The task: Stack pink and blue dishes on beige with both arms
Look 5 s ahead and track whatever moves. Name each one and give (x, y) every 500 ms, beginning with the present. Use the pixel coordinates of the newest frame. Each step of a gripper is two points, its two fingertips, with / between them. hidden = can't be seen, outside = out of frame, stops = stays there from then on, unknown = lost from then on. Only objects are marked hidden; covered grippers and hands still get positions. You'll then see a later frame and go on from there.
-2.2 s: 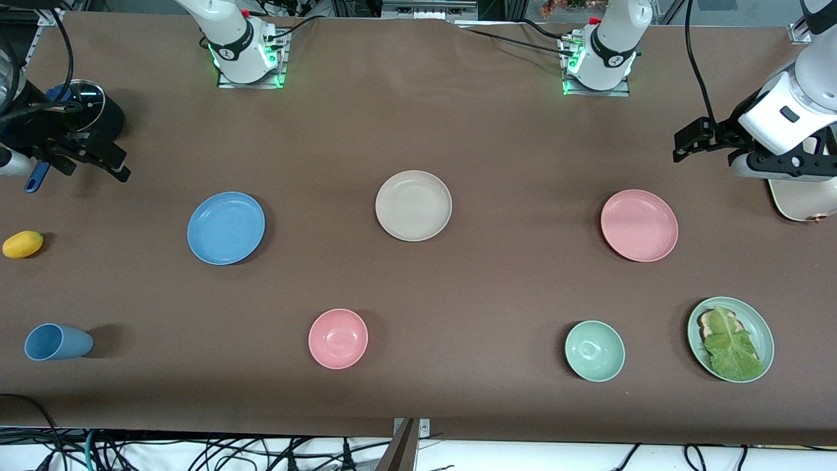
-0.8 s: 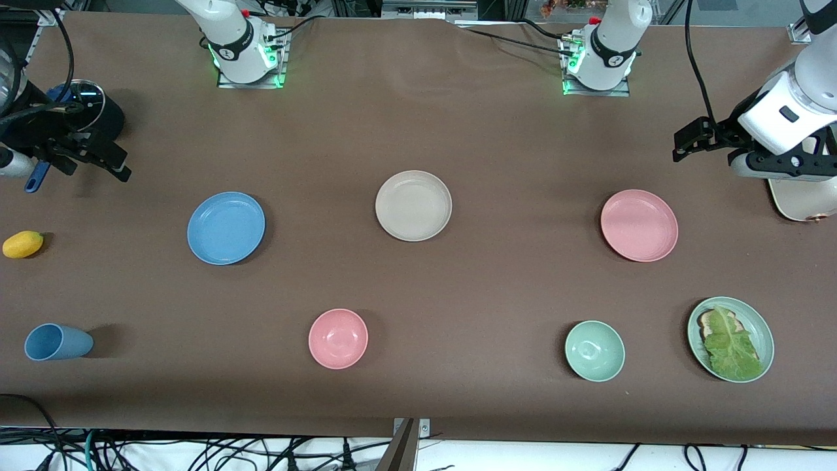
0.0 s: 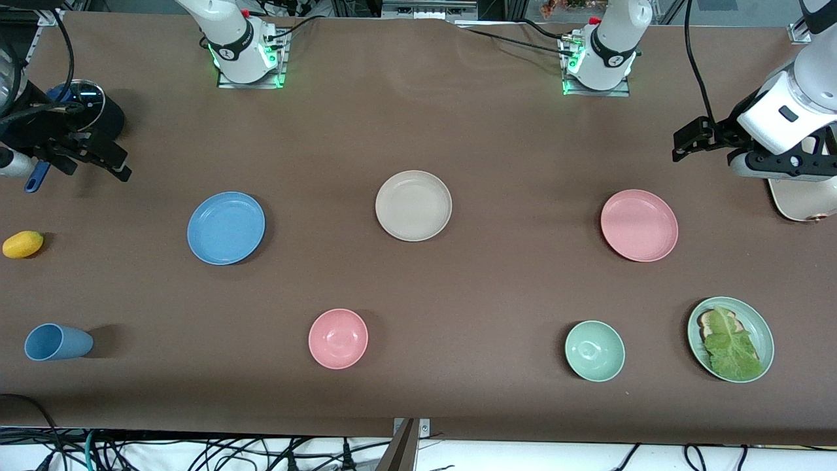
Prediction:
pink plate: (640, 225) (640, 225) (640, 225) (640, 225) (640, 225) (640, 225) (640, 225) (640, 225) (640, 225) (637, 225) (605, 226)
robot's left gripper: (676, 156)/(726, 160) (676, 156)/(727, 160) (677, 154)/(727, 158) (677, 154)/(727, 158) (686, 158)/(736, 160) (721, 200)/(769, 200) (708, 219)/(748, 222) (664, 214)/(697, 220) (659, 224)/(684, 230) (667, 228)/(670, 229) (668, 232)/(669, 233)
robot's right gripper: (76, 171)/(126, 178) (77, 171)/(126, 177) (77, 171)/(126, 177) (77, 171)/(126, 177) (77, 171)/(126, 177) (77, 171)/(127, 177) (94, 173)/(142, 179) (146, 188)/(191, 191) (201, 217)/(241, 219) (226, 224)/(261, 226) (242, 218)/(275, 219)

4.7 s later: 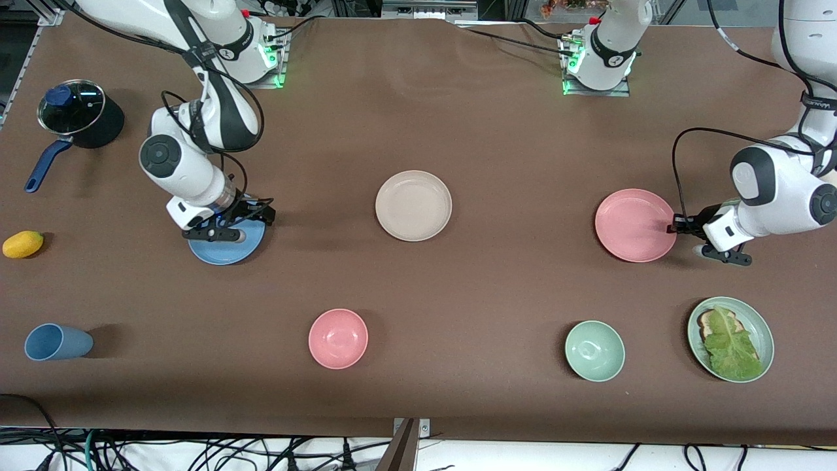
pink plate: (636, 225) (585, 226) (524, 224) (446, 215) (412, 198) (407, 197) (410, 202) stops
blue plate: (226, 228) (226, 228) (227, 227) (227, 227) (226, 228) (224, 230) (225, 233) (253, 228) (324, 216) (380, 207) (399, 204)
robot's left gripper: (670, 229)/(673, 230) (647, 234)/(649, 234) (553, 224)/(555, 225) (479, 217)/(481, 217) (446, 195)/(448, 195) (439, 194)/(442, 195) (431, 198)/(457, 202) (495, 217)/(533, 223) (576, 229)/(622, 231) (666, 201)/(716, 200) (682, 172)/(734, 174)
robot's right gripper: (234, 221)/(268, 223) (246, 220)/(279, 221) (257, 223)/(274, 223) (264, 224)/(266, 224) (260, 223)/(262, 223) (255, 224)/(257, 224) (254, 225)/(255, 225) (284, 220)/(285, 220) (370, 204)/(372, 204) (420, 202)/(421, 202) (446, 200)/(448, 200)

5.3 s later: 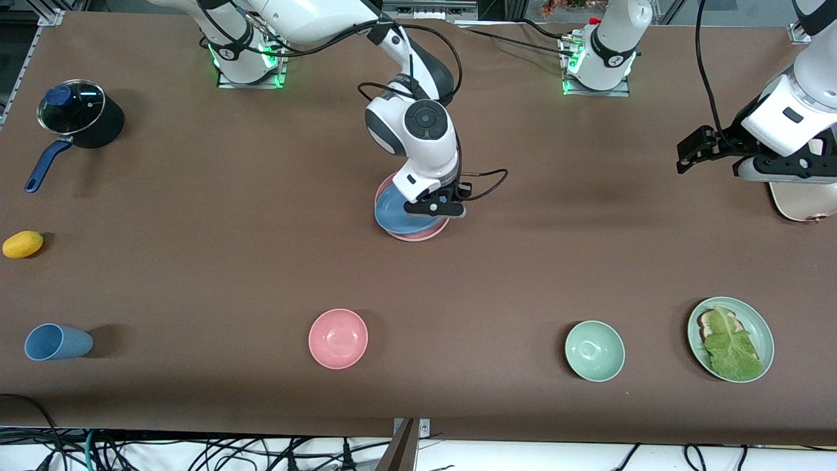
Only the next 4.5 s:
robot's right gripper: (439, 203)/(449, 204) (427, 205)/(463, 207) (387, 215)/(425, 220) (324, 227)/(364, 231) (222, 217)/(263, 223) (123, 170)/(167, 177) (62, 147)/(113, 155) stops

